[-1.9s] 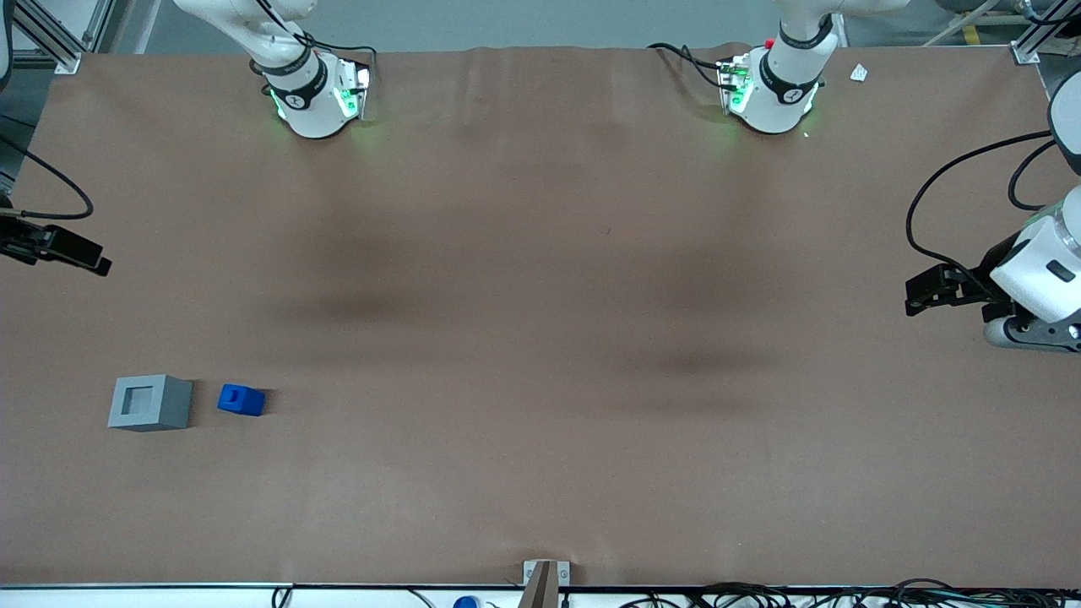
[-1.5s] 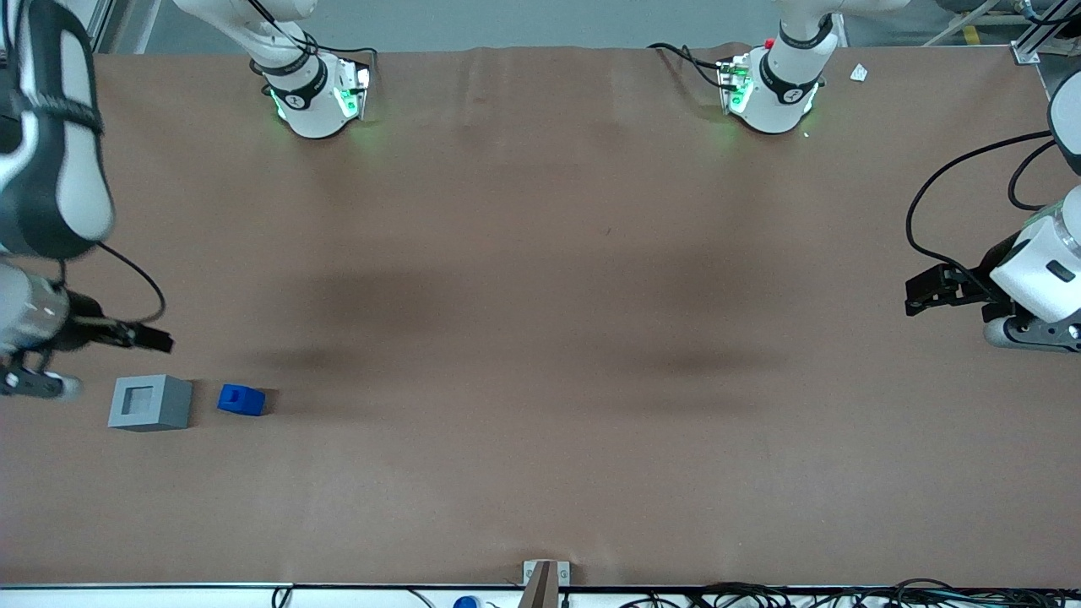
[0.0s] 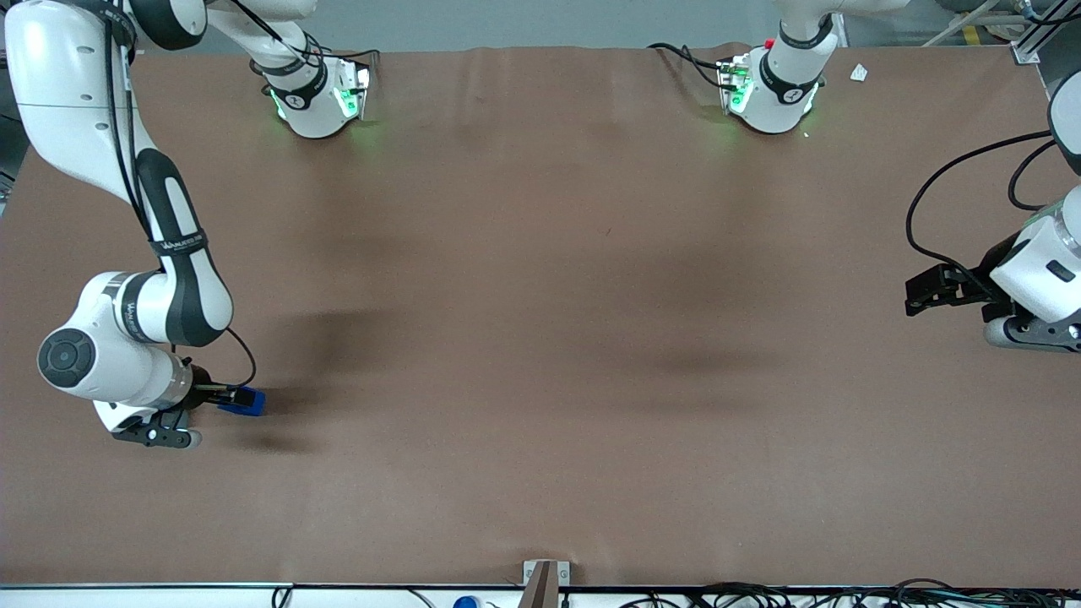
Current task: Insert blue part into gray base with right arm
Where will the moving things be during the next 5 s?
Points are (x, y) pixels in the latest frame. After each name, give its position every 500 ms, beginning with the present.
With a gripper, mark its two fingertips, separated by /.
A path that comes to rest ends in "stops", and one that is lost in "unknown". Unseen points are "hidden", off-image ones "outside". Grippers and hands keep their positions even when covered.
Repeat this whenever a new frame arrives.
blue part: (241, 400) (241, 400) (224, 390) (156, 390) (130, 399) stops
gripper: (209, 396)/(250, 401) (222, 396)/(249, 400) (212, 387)/(237, 391) (127, 385)/(155, 382) (107, 400)/(134, 397) stops

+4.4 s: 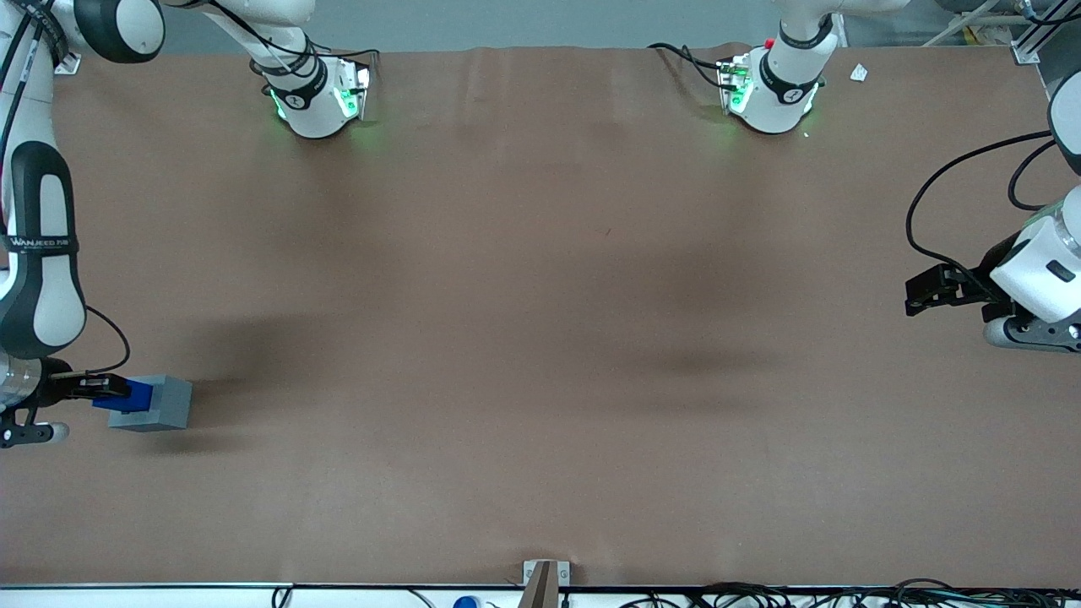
blue part: (123, 397) (124, 397) (125, 397) (125, 397) (126, 399) (126, 400) (125, 400) (123, 400) (119, 394) (108, 400) (94, 422)
gripper: (102, 394)/(129, 392) (102, 394)/(129, 392) (103, 394)/(130, 393) (105, 395)/(132, 394) (106, 401)/(133, 399) (105, 406)/(132, 405) (105, 406)/(132, 405) (102, 404)/(129, 403) (98, 397)/(125, 396) (86, 405)/(113, 403) (72, 427)/(101, 424)

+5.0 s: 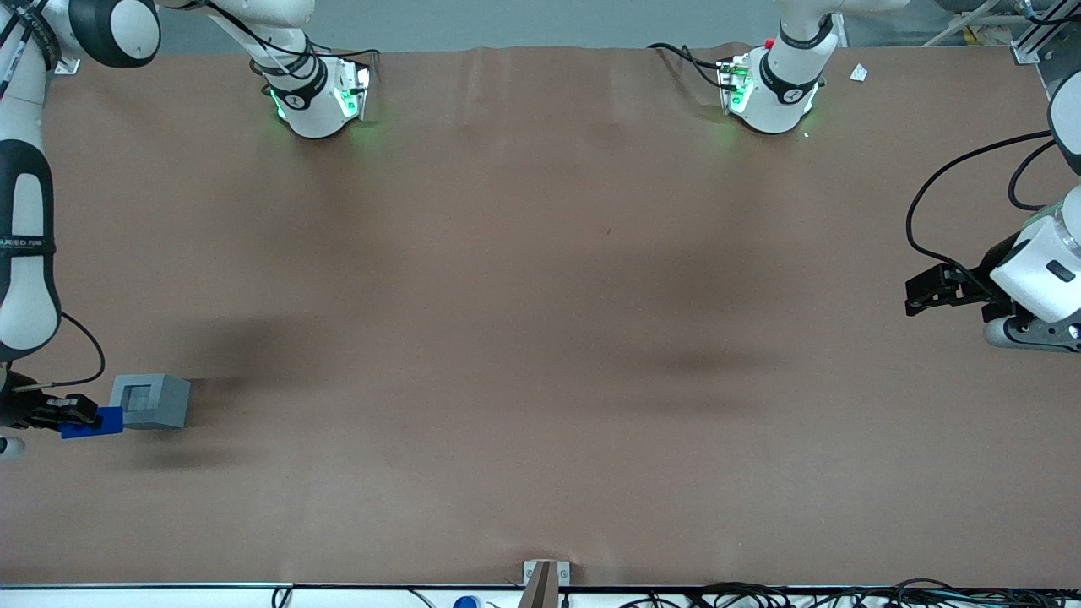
blue part: (93, 422) (107, 411) (115, 400) (113, 400) (112, 399) (119, 397) stops
gripper: (72, 427)/(100, 423) (86, 413)/(114, 410) (96, 404)/(123, 400) (93, 404)/(121, 401) (89, 403)/(117, 400) (99, 399)/(127, 396) (90, 400)/(119, 398) (96, 397)/(123, 396) stops

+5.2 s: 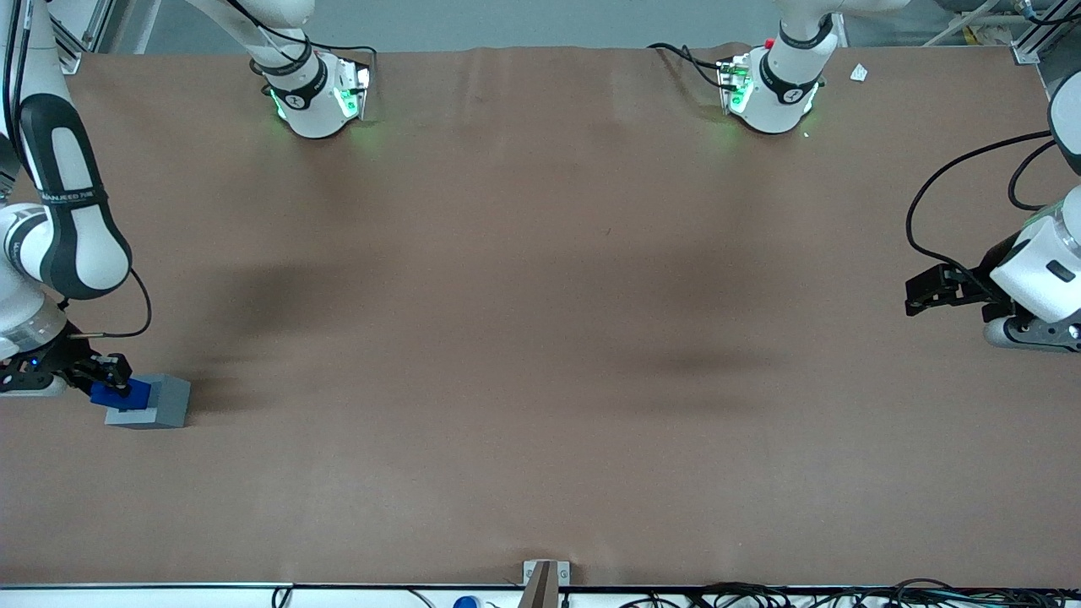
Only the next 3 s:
gripper: (100, 394)/(128, 393) (102, 395)/(129, 394) (106, 395)/(133, 394) (107, 398)/(133, 397) (89, 393)/(138, 389) (49, 342)/(100, 339) (54, 273)/(118, 276)

